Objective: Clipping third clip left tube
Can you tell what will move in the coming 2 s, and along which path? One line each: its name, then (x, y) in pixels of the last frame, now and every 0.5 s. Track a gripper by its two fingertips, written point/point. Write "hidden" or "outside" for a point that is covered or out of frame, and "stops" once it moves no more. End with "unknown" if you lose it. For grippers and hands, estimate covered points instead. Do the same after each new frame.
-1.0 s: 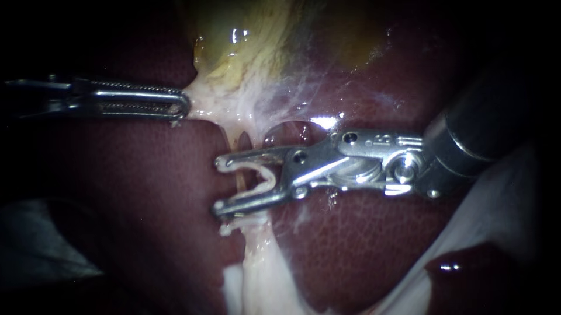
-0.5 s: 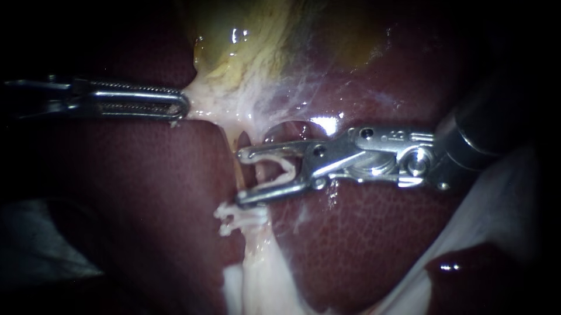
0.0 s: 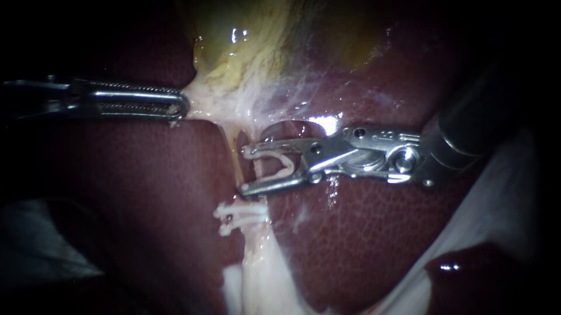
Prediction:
white surgical clip: (267, 169) (249, 174) (231, 180) (224, 180) (223, 173)
right gripper: (245, 151)/(241, 191) (223, 156)/(223, 196) (202, 162)/(204, 202) (195, 162)/(195, 201) (193, 167)/(194, 182)

